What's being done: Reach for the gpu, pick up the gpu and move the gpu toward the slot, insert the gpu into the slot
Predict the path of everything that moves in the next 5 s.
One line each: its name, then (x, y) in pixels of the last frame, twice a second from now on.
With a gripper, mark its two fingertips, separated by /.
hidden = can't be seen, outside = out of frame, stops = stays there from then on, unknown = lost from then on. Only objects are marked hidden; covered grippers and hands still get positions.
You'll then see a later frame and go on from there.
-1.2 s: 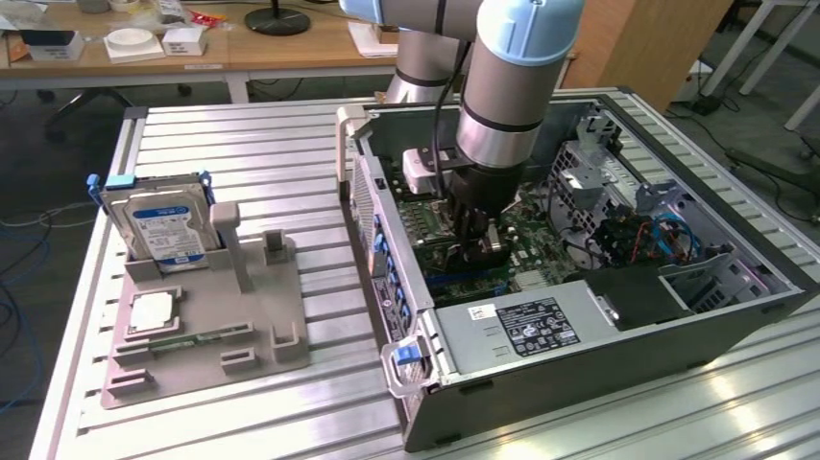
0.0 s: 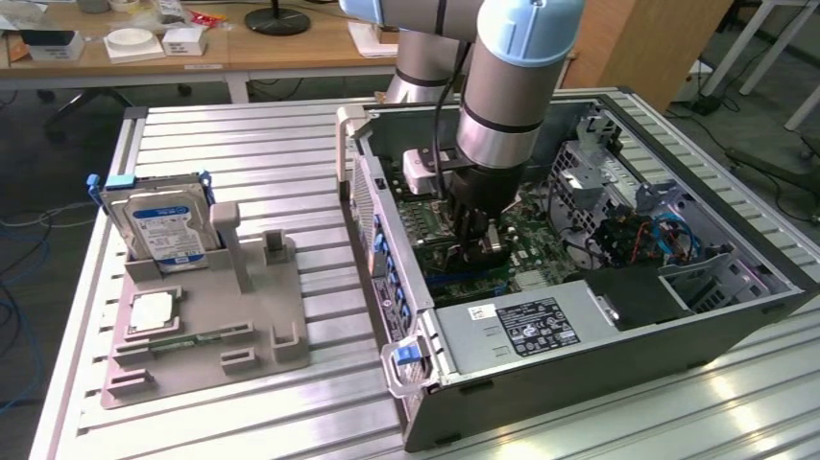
gripper: (459, 258)/(463, 268) (459, 259)/(463, 269) (458, 260)/(462, 270) (458, 260)/(462, 270) (456, 261)/(461, 271) (456, 263)/(460, 273) (455, 263)/(459, 273) (456, 254)/(462, 268) (460, 244)/(466, 258) (461, 244)/(465, 253) (463, 249)/(463, 249)

